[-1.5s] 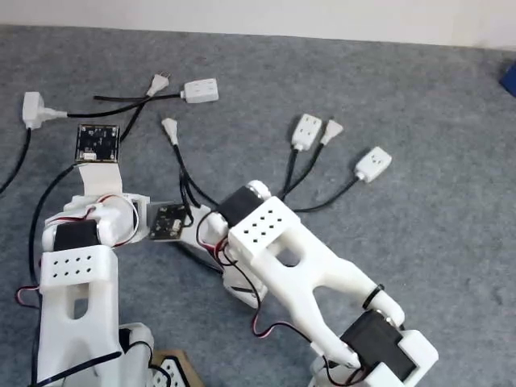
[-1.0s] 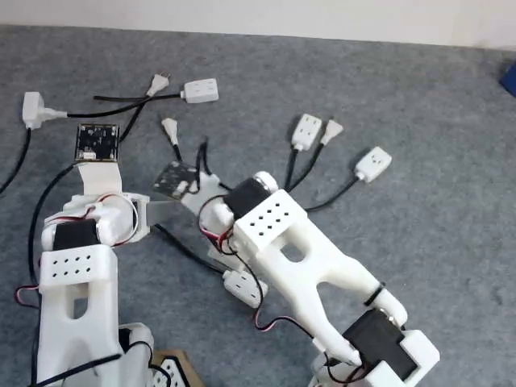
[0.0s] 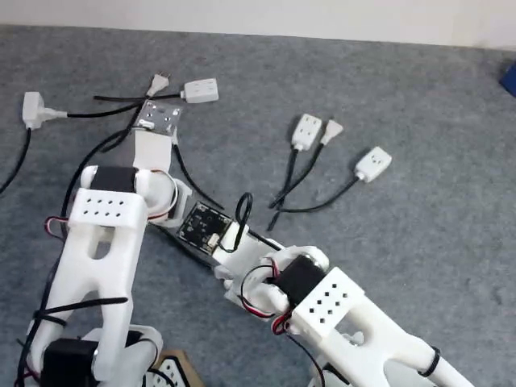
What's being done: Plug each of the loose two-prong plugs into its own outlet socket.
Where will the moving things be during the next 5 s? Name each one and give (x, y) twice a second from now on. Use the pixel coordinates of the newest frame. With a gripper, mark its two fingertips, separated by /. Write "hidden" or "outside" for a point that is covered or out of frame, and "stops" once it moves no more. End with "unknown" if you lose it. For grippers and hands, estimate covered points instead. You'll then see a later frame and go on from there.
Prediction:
white two-prong plug with black cord: (246, 279) (252, 271) (257, 263) (258, 261) (259, 259) (262, 262) (260, 267) (260, 270) (267, 270) (271, 267) (266, 268)
left gripper: (198, 221)/(163, 219) (212, 239)/(173, 231) (226, 258)/(184, 242) (205, 234)/(161, 231) (183, 210)/(138, 220) (179, 205)/(132, 219) (178, 205)/(132, 220) (177, 206)/(132, 220) (173, 210)/(132, 223) (176, 217)/(137, 226) (195, 227)/(149, 232)
right gripper: (231, 280)/(237, 268) (236, 270)/(243, 259) (241, 261)/(248, 250) (243, 260)/(249, 248) (244, 258)/(251, 247) (246, 261)/(252, 250) (245, 267)/(250, 256) (245, 272)/(251, 260) (252, 271)/(257, 260) (256, 266)/(262, 255) (251, 268)/(257, 256)

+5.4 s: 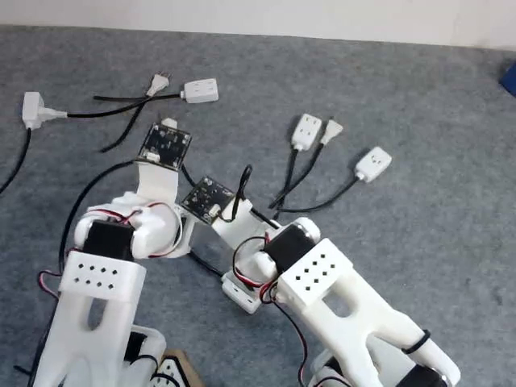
white two-prong plug with black cord: (263, 269) (263, 269) (263, 260) (256, 255) (253, 253) (253, 253) (254, 255) (229, 254) (242, 263) (246, 273) (246, 273)
left gripper: (211, 235)/(158, 237) (216, 236)/(158, 243) (234, 248)/(168, 253) (214, 237)/(152, 242) (208, 203)/(140, 227) (221, 220)/(153, 235) (238, 227)/(163, 243) (242, 235)/(167, 248) (205, 213)/(135, 231) (202, 210)/(131, 231) (190, 206)/(123, 232)
right gripper: (248, 268)/(254, 257) (248, 268)/(254, 257) (247, 257)/(254, 246) (240, 252)/(248, 241) (238, 250)/(246, 239) (238, 250)/(246, 239) (239, 255)/(246, 244) (245, 260)/(252, 248) (231, 268)/(236, 256) (234, 278)/(237, 266) (233, 279)/(236, 267)

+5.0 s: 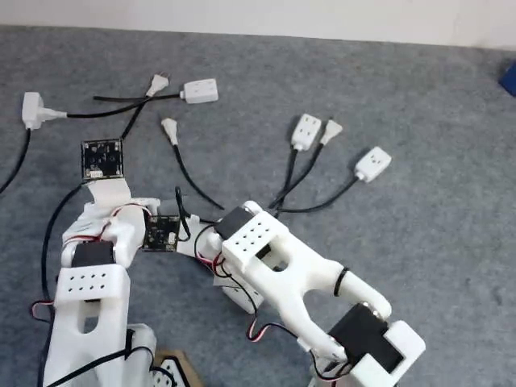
white two-prong plug with black cord: (246, 273) (246, 273) (249, 261) (251, 255) (247, 264) (246, 269) (256, 273) (266, 278) (260, 276) (255, 271) (252, 265)
left gripper: (190, 206)/(123, 232) (190, 206)/(123, 232) (196, 205)/(128, 232) (189, 197)/(125, 232) (146, 171)/(94, 233) (153, 174)/(98, 237) (166, 185)/(105, 238) (178, 196)/(112, 239) (196, 206)/(123, 240) (217, 226)/(144, 251) (221, 232)/(148, 254)
right gripper: (233, 279)/(236, 267) (233, 279)/(236, 267) (234, 262)/(239, 250) (235, 251)/(240, 240) (231, 264)/(235, 253) (229, 268)/(234, 257) (239, 273)/(244, 262) (250, 278)/(254, 267) (245, 277)/(250, 266) (239, 269)/(245, 258) (237, 262)/(244, 251)

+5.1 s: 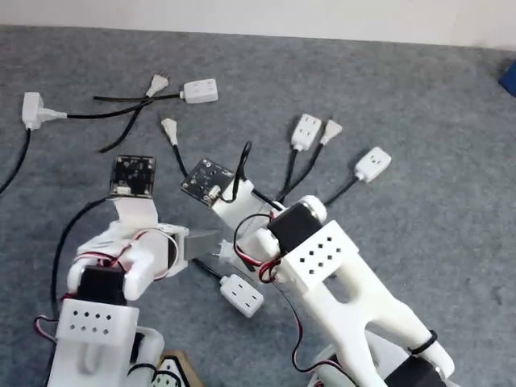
white two-prong plug with black cord: (252, 264) (254, 260) (256, 256) (258, 252) (246, 259) (251, 257) (255, 250) (265, 231) (263, 236) (253, 247) (255, 250)
left gripper: (221, 232)/(148, 255) (216, 225)/(144, 252) (211, 218)/(139, 249) (206, 211)/(135, 247) (214, 218)/(141, 249) (229, 232)/(153, 256) (235, 238)/(159, 259) (237, 242)/(162, 261) (210, 217)/(139, 251) (235, 243)/(162, 260) (227, 243)/(156, 258)
right gripper: (236, 261)/(244, 250) (238, 257)/(245, 246) (240, 253)/(247, 241) (242, 248)/(249, 237) (230, 257)/(237, 246) (235, 261)/(240, 249) (240, 257)/(244, 245) (250, 241)/(252, 229) (248, 244)/(251, 232) (239, 257)/(240, 245) (242, 262)/(243, 250)

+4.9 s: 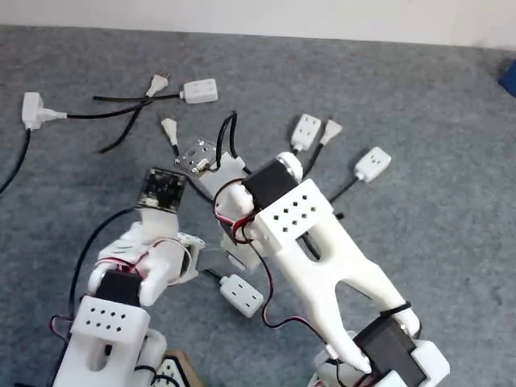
white outlet socket with black cord: (224, 281) (224, 281) (224, 281) (224, 281) (224, 281) (224, 281) (235, 280) (250, 271) (272, 255) (300, 233) (314, 221)
white two-prong plug with black cord: (254, 247) (260, 264) (242, 270) (244, 264) (248, 266) (252, 268) (252, 269) (260, 268) (279, 267) (324, 272) (360, 282)
left gripper: (234, 252)/(163, 261) (198, 211)/(130, 247) (187, 200)/(121, 247) (147, 181)/(97, 242) (121, 177)/(81, 245) (95, 174)/(66, 248) (99, 173)/(68, 247) (104, 173)/(70, 246) (110, 173)/(74, 245) (120, 177)/(79, 245) (133, 179)/(87, 245)
right gripper: (239, 258)/(241, 246) (254, 280)/(248, 268) (243, 287)/(231, 281) (244, 282)/(232, 276) (248, 283)/(237, 277) (253, 284)/(241, 279) (254, 285)/(242, 281) (255, 280)/(248, 273) (265, 273)/(264, 262) (309, 274)/(312, 263) (343, 281)/(349, 270)

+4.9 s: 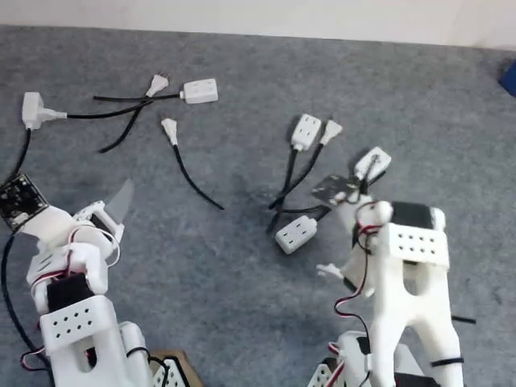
white two-prong plug with black cord: (355, 279) (379, 293) (374, 303) (372, 304) (371, 303) (371, 304) (366, 294) (302, 279) (259, 251) (257, 253) (258, 263)
left gripper: (131, 178)/(85, 245) (145, 183)/(94, 246) (148, 184)/(97, 246) (149, 184)/(98, 246) (149, 183)/(98, 247) (149, 183)/(98, 247) (149, 184)/(98, 247) (170, 206)/(106, 247) (190, 220)/(113, 251) (202, 211)/(124, 245) (212, 214)/(135, 244)
right gripper: (339, 279)/(343, 268) (363, 291)/(369, 280) (357, 300)/(364, 289) (356, 302)/(362, 290) (355, 301)/(362, 289) (355, 301)/(361, 290) (351, 291)/(357, 280) (285, 276)/(292, 264) (243, 248)/(250, 237) (241, 250)/(249, 240) (242, 260)/(250, 250)

